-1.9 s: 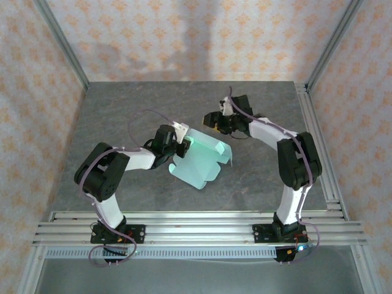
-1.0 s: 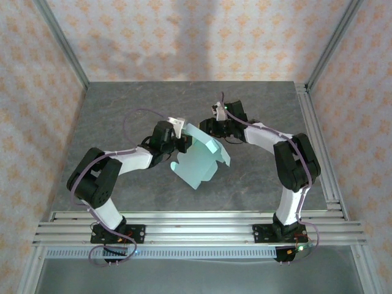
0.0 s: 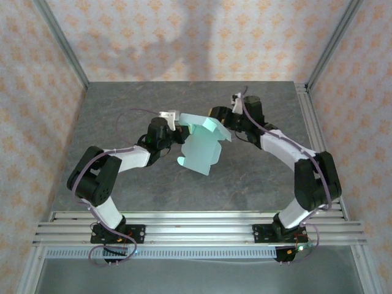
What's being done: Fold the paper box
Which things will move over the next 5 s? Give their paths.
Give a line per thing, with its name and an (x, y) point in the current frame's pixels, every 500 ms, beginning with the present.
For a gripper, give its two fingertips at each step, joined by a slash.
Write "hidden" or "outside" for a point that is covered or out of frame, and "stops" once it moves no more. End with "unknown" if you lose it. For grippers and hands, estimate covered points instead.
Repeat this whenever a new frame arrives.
mint green paper box: (203, 142) (200, 124) (200, 122) (201, 123) (198, 124) (196, 126) (198, 130) (199, 130) (199, 130) (202, 131) (204, 132)
robot's left gripper: (188, 127)/(189, 127) (187, 121)/(187, 121) (189, 119)/(189, 119) (189, 120)/(189, 120) (186, 122)/(186, 122) (178, 124)/(178, 123) (180, 125)/(180, 125) (179, 125)/(179, 125) (180, 123)/(180, 123) (186, 126)/(186, 126) (187, 124)/(187, 124)
robot's right gripper: (210, 113)/(218, 117) (238, 112)/(244, 118) (218, 110)/(220, 115) (212, 109)/(213, 110) (217, 110)/(224, 115) (200, 99)/(211, 101) (192, 104)/(200, 104) (196, 102)/(208, 103) (190, 104)/(204, 102) (234, 91)/(245, 91) (220, 110)/(226, 109)

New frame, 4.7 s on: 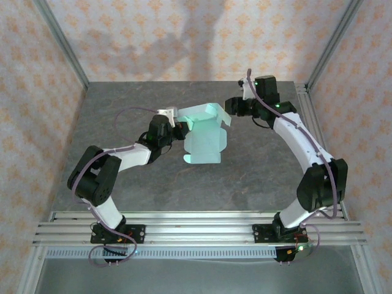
robot's right gripper: (225, 105)/(233, 105) (215, 116)/(221, 114) (212, 121)/(217, 118) (208, 118)/(214, 114) (209, 110)/(212, 108) (211, 107)/(211, 106) (209, 107)/(212, 104) (211, 103)/(211, 103) (210, 103)/(211, 103) (208, 113)/(219, 106) (214, 118)/(226, 109)

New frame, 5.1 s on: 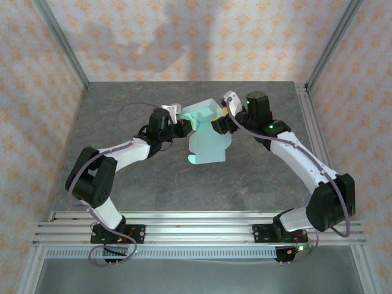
mint green paper box: (207, 132) (205, 132) (208, 132) (208, 136) (197, 144) (184, 153) (174, 160) (175, 158) (179, 153) (180, 151) (182, 149)
robot's left gripper: (192, 124)/(192, 124) (191, 124)/(191, 124) (193, 125)/(193, 125) (196, 125)/(196, 125) (185, 122)/(185, 122) (169, 139)/(170, 139) (164, 145)/(164, 145) (163, 143)/(169, 148) (164, 130)/(179, 140) (126, 122)/(151, 123) (112, 143)/(137, 139)
robot's right gripper: (212, 121)/(223, 111) (211, 122)/(219, 113) (210, 129)/(218, 119) (227, 106)/(239, 102) (233, 106)/(245, 107) (232, 112)/(244, 113) (231, 116)/(243, 118) (230, 118)/(242, 119) (222, 125)/(233, 125) (195, 128)/(206, 123) (185, 140)/(196, 135)

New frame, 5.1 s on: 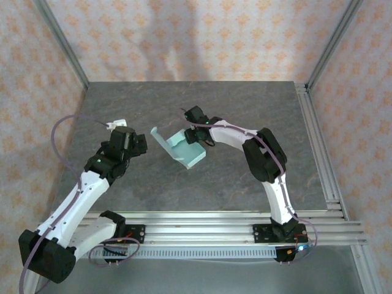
mint green paper box: (183, 149) (204, 137) (211, 132) (210, 133) (208, 134) (205, 135) (204, 135) (202, 136) stops
robot's left gripper: (114, 143)/(139, 138) (132, 141)/(155, 138) (141, 139)/(162, 137) (144, 141)/(165, 139) (146, 142)/(167, 141) (150, 143)/(170, 141) (151, 144)/(171, 141) stops
robot's right gripper: (190, 137)/(201, 133) (220, 143)/(233, 141) (226, 128)/(233, 127) (226, 131)/(228, 131) (223, 134)/(225, 134) (225, 130)/(231, 131) (222, 133)/(224, 134) (220, 135)/(223, 137) (219, 136)/(222, 138) (218, 139)/(221, 140) (217, 140)/(221, 140)

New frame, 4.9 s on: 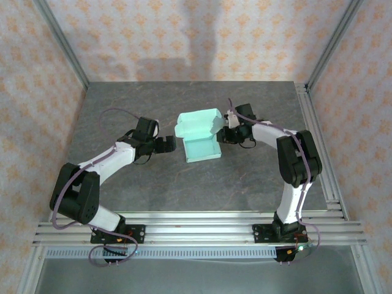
mint green paper box: (200, 135) (198, 138) (197, 140) stops
robot's right gripper: (217, 140)/(221, 140) (216, 140)/(220, 139) (214, 142)/(218, 141) (213, 143)/(217, 143) (213, 144)/(216, 144) (213, 145)/(215, 145) (212, 146)/(214, 146) (213, 151)/(216, 150) (215, 150)/(215, 150) (216, 147)/(216, 146) (211, 149)/(218, 146)

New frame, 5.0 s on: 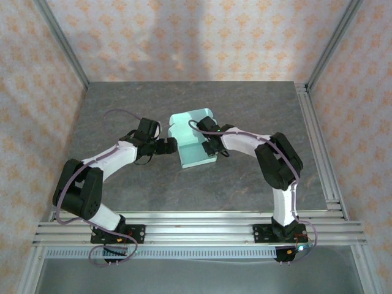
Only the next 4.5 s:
mint green paper box: (194, 138) (195, 138) (195, 138) (194, 139) (194, 140) (193, 142) (192, 144) (191, 146) stops
robot's left gripper: (154, 148)/(173, 146) (154, 139)/(174, 138) (160, 120)/(177, 128) (169, 125)/(172, 129) (170, 130)/(172, 131) (174, 132)/(174, 132) stops
robot's right gripper: (211, 149)/(218, 146) (211, 142)/(221, 139) (215, 131)/(225, 128) (215, 131)/(225, 128) (217, 135)/(227, 131) (217, 130)/(227, 126) (215, 123)/(223, 117) (209, 128)/(219, 119) (210, 126)/(222, 117) (204, 128)/(215, 119)

